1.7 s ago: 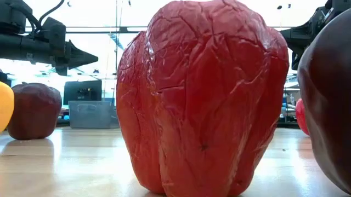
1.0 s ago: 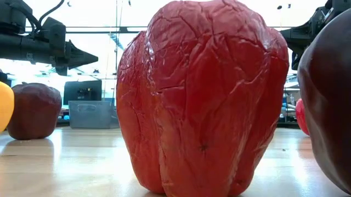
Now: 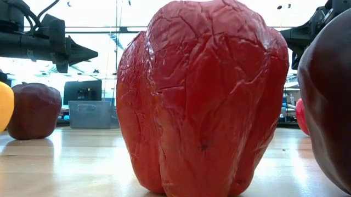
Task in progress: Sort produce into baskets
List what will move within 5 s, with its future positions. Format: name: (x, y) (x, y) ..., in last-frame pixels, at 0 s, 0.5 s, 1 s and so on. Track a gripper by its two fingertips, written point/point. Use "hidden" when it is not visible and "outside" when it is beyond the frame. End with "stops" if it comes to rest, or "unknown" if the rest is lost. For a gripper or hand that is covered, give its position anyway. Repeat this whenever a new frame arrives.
robot's left gripper: (98, 54)/(98, 54) (98, 55)/(98, 55) (102, 52)/(102, 51) (121, 60)/(123, 57) (146, 71)/(155, 69) (166, 94)/(177, 94) (171, 98)/(182, 97) (172, 106)/(181, 105) (175, 115)/(182, 116) (150, 88)/(158, 88) (112, 92)/(122, 93)
robot's right gripper: (273, 35)/(272, 37) (276, 22)/(276, 24) (252, 53)/(254, 56) (217, 55)/(223, 60) (217, 66)/(228, 70) (225, 68)/(236, 73) (225, 68)/(235, 72) (225, 68)/(235, 72) (223, 66)/(233, 70) (223, 66)/(233, 70) (226, 77)/(235, 81)

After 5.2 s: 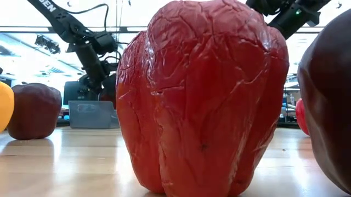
dark red apple: (108, 101) (100, 111) (97, 116) stops
robot's left gripper: (105, 98)/(117, 100) (104, 100)/(116, 103) (142, 78)/(142, 69) (174, 62)/(175, 51) (193, 96)/(201, 90) (194, 105)/(203, 102) (190, 118)/(200, 118) (193, 106)/(202, 104) (159, 90)/(168, 89) (121, 92)/(132, 93) (112, 97)/(127, 99)
robot's right gripper: (223, 74)/(232, 78) (213, 67)/(222, 72) (210, 75)/(218, 79) (212, 73)/(216, 79) (214, 76)/(217, 80) (220, 83)/(222, 85) (221, 83)/(223, 86) (229, 89)/(231, 92) (233, 89)/(235, 91) (230, 87)/(233, 88) (227, 84)/(230, 86)

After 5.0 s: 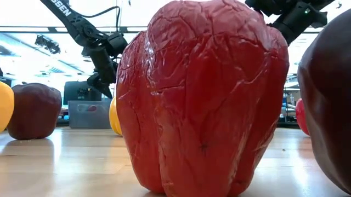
dark red apple: (34, 111) (34, 111) (34, 111) (34, 111) (33, 111) (60, 100) (86, 89) (88, 99) (86, 113) stops
robot's left gripper: (112, 97)/(127, 99) (121, 82)/(132, 80) (76, 82)/(77, 67) (42, 95)/(34, 86) (45, 108)/(40, 109) (83, 87)/(87, 88) (94, 79)/(101, 81) (90, 93)/(99, 95) (90, 88)/(101, 91) (135, 65)/(143, 57) (168, 54)/(175, 44)
robot's right gripper: (227, 84)/(230, 86) (222, 81)/(227, 84) (220, 78)/(225, 82) (213, 69)/(218, 75) (211, 66)/(216, 73) (213, 66)/(217, 74) (215, 68)/(218, 76) (215, 69)/(219, 77) (232, 66)/(235, 73) (311, 77)/(311, 81) outside

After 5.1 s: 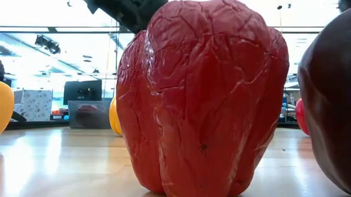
robot's left gripper: (176, 56)/(184, 45) (197, 65)/(206, 52) (199, 62)/(207, 47) (199, 63)/(206, 48) (199, 63)/(206, 48) (198, 63)/(206, 49) (199, 62)/(207, 48) (199, 62)/(207, 48) (197, 66)/(205, 53) (196, 64)/(207, 50) (214, 31)/(225, 2)
robot's right gripper: outside outside outside outside outside outside outside outside outside outside (255, 49)/(256, 43)

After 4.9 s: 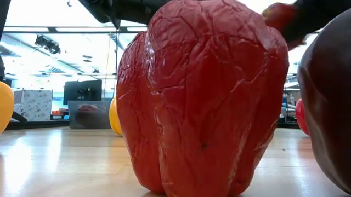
large red bell pepper: (202, 99) (202, 99) (202, 99) (202, 99) (202, 99) (202, 99) (202, 99) (194, 100) (160, 106) (149, 113) (139, 121)
red bell pepper: (281, 28) hidden hidden hidden hidden hidden hidden hidden hidden hidden (195, 115)
robot's left gripper: (213, 34)/(224, 9) (214, 33)/(225, 5) (208, 43)/(221, 20) (192, 40)/(199, 29) (163, 36)/(167, 31) (179, 63)/(188, 57) (198, 92)/(210, 87) (204, 97)/(213, 94) (199, 110)/(208, 108) (189, 120)/(198, 119) (167, 93)/(175, 92)
robot's right gripper: (270, 47)/(269, 43) (225, 45)/(232, 38) (204, 52)/(213, 42) (208, 49)/(220, 37) (212, 53)/(221, 47) (228, 44)/(237, 45) (249, 41)/(257, 46) (254, 51)/(261, 53) (254, 51)/(261, 53) (254, 51)/(260, 53) (266, 58)/(271, 60)

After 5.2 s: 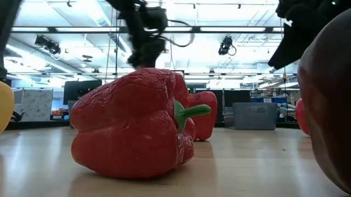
robot's left gripper: (146, 80)/(154, 79) (108, 95)/(119, 98) (108, 97)/(120, 99) (132, 59)/(138, 51) (139, 39)/(143, 25) (133, 59)/(136, 49) (142, 57)/(147, 52) (151, 57)/(155, 52) (152, 73)/(154, 67) (135, 90)/(130, 86) (129, 93)/(127, 92)
robot's right gripper: (270, 66)/(276, 69) (266, 62)/(270, 68) (256, 59)/(260, 65) (231, 48)/(231, 62) (219, 69)/(228, 74) (280, 67)/(283, 73) (297, 69)/(294, 67) (265, 72)/(268, 70) (265, 70)/(266, 70) (259, 63)/(261, 62) (255, 60)/(258, 59)

